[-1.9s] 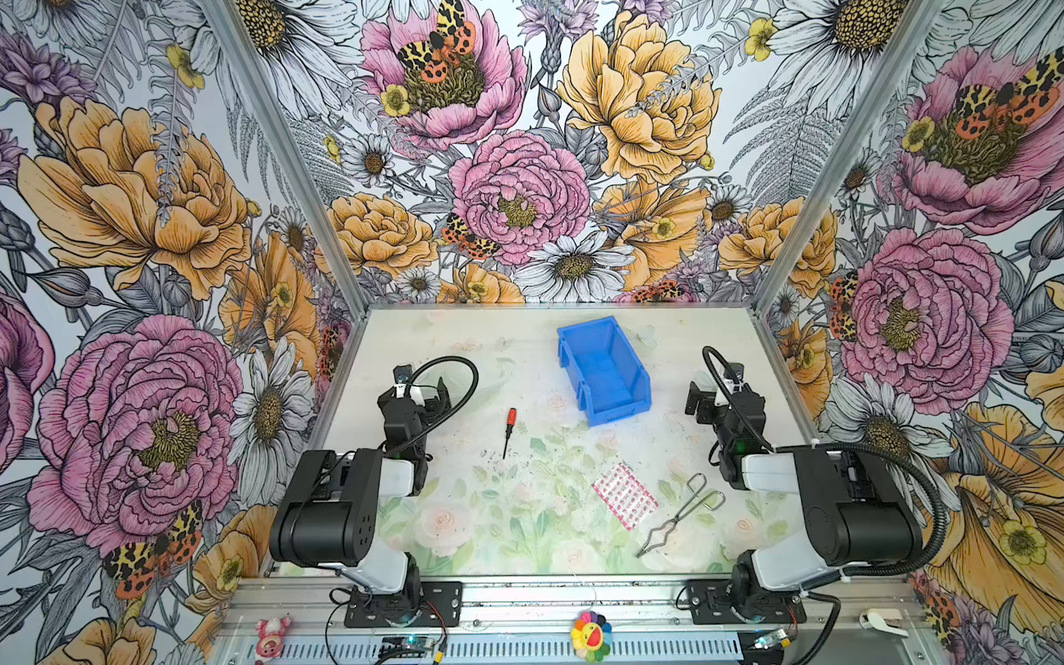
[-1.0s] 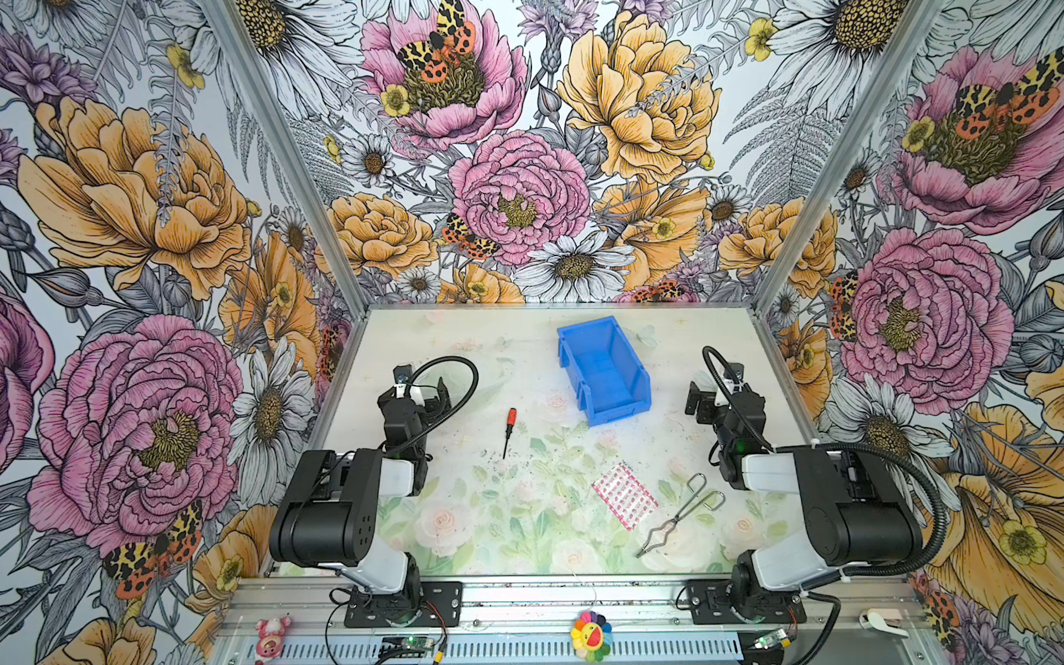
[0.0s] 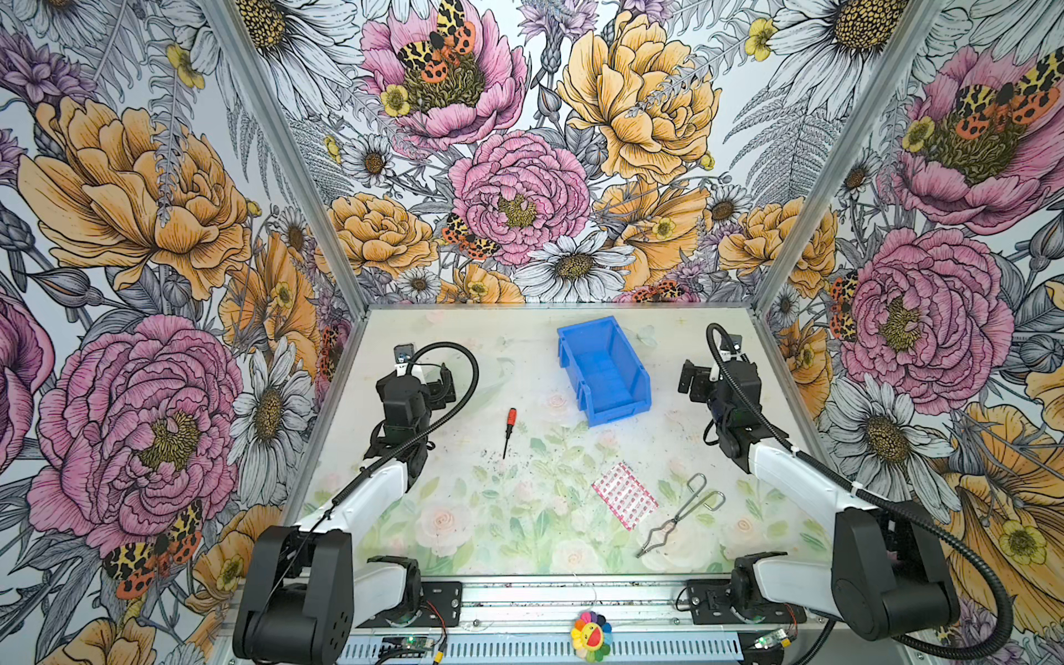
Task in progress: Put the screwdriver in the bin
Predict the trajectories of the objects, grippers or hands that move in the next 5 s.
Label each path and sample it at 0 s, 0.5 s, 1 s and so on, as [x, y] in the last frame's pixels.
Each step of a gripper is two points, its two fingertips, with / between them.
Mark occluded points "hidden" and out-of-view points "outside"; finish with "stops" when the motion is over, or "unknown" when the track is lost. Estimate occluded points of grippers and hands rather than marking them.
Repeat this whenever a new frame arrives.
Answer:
red-handled screwdriver: [509, 431] [509, 431] [509, 431] [509, 431] [509, 431] [512, 431] [519, 431] [553, 398] [593, 366] [604, 363] [604, 366]
robot's left gripper: [398, 372]/[443, 368] [452, 391]/[492, 386] [491, 408]/[529, 402] [504, 418]/[534, 417] [495, 410]/[520, 408] [504, 413]/[516, 412] [509, 418]/[515, 418] [545, 373]/[552, 373] [585, 344]/[591, 342] [597, 343]/[602, 341] [593, 351]/[599, 350]
robot's right gripper: [687, 362]/[730, 369] [649, 383]/[693, 384] [627, 404]/[669, 395] [627, 418]/[667, 405] [622, 425]/[660, 412] [621, 421]/[660, 408] [624, 417]/[664, 404] [639, 425]/[680, 417] [651, 424]/[692, 421] stops

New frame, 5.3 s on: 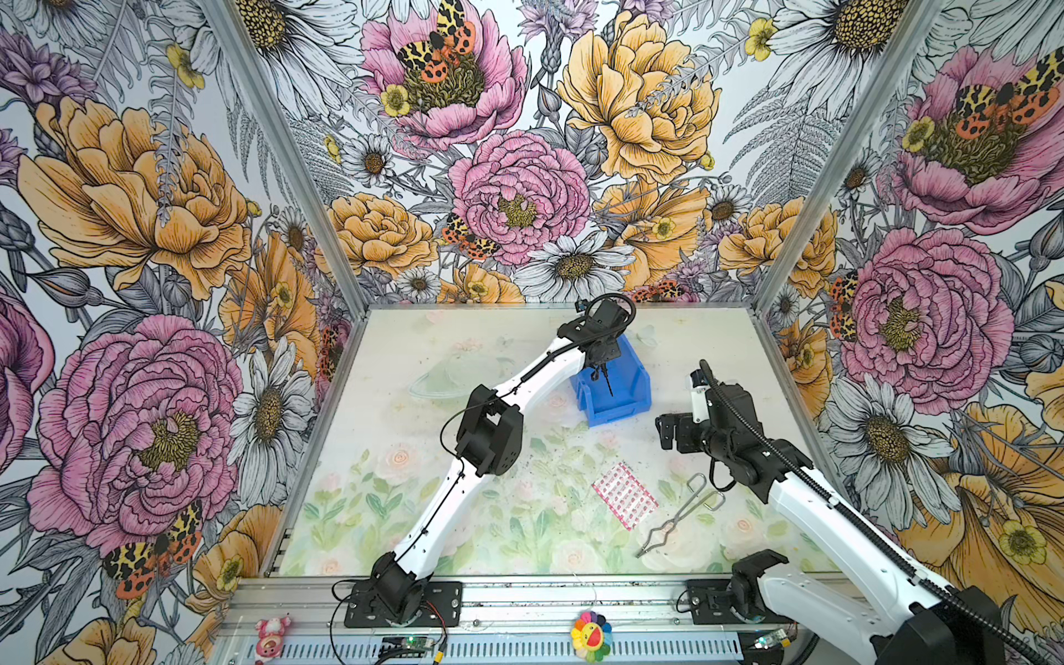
robot's left gripper: [595, 350]/[600, 349] [594, 351]/[600, 349] [591, 351]/[605, 348] [590, 325]/[624, 321] [556, 343]/[601, 348] [468, 383]/[515, 383] [399, 403]/[446, 394] [368, 438]/[413, 421] [384, 413]/[428, 404] [385, 397]/[427, 387] [388, 391]/[429, 382]
robot's right gripper: [658, 422]/[699, 421] [658, 422]/[700, 421] [659, 421]/[701, 420] [671, 411]/[715, 411] [687, 415]/[734, 418] [700, 415]/[749, 422] [702, 421]/[750, 426] [697, 420]/[743, 423] [694, 392]/[737, 395] stops

